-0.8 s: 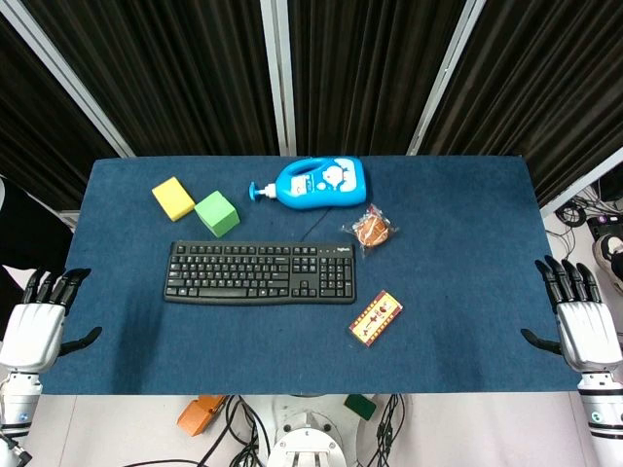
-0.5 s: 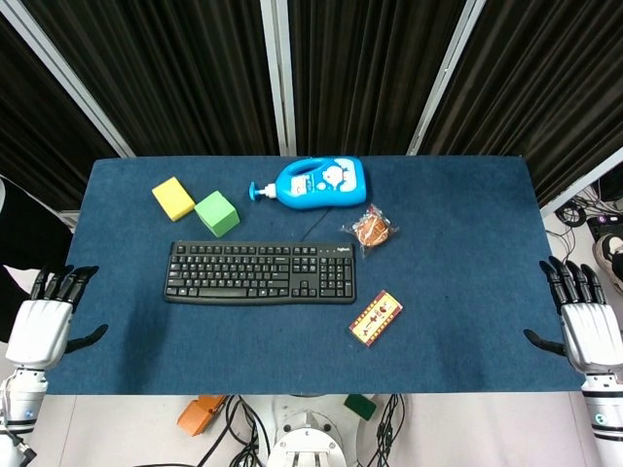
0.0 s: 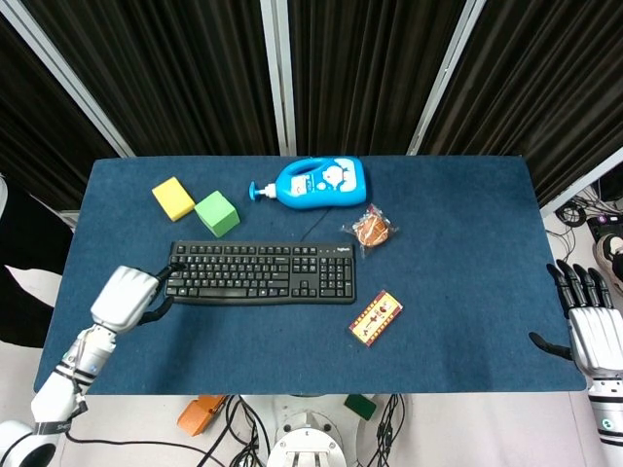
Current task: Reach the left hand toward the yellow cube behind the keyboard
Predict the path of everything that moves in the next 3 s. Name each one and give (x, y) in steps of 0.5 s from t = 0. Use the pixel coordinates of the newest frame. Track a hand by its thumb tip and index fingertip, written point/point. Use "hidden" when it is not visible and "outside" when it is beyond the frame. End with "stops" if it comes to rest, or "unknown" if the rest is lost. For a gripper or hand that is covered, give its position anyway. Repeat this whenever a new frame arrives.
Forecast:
left robot hand: (171, 299)/(183, 266) (209, 298)/(228, 270) (219, 296)/(237, 271) (220, 296)/(238, 274) (205, 286)/(224, 254) (136, 308)/(136, 262) (94, 321)/(83, 268)

